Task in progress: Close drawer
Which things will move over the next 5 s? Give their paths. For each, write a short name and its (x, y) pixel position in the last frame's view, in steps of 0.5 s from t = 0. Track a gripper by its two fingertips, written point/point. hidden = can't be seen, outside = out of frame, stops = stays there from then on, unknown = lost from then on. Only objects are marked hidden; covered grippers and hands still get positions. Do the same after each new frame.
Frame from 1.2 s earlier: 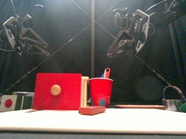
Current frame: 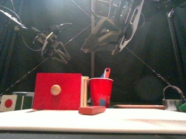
red drawer with wooden knob: (58, 91) (58, 91) (58, 91) (60, 92) (62, 92) (64, 92) (66, 93) stops
left gripper: (70, 59)/(67, 63) (72, 71)/(69, 73) (71, 77)/(69, 78) (71, 77)/(69, 78) (71, 78)/(69, 78) (71, 78)/(69, 78) (71, 78)/(69, 78) (71, 78)/(69, 78) (72, 78)/(69, 78) (72, 77)/(69, 78) (70, 66)/(68, 68)
right gripper: (81, 49)/(85, 52) (67, 65)/(70, 68) (50, 80)/(53, 84) (52, 85)/(55, 87) (54, 89)/(57, 91) (55, 92)/(57, 93) (53, 91)/(55, 92) (53, 87)/(55, 88) (55, 78)/(57, 80) (57, 70)/(60, 71) (85, 57)/(88, 59)

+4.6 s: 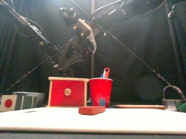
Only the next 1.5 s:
left gripper: (72, 77)/(69, 78) (70, 64)/(68, 66) (61, 56)/(60, 58) (62, 50)/(61, 53)
right gripper: (58, 68)/(60, 70) (91, 55)/(94, 57) (115, 44)/(119, 47) (125, 42)/(128, 45)

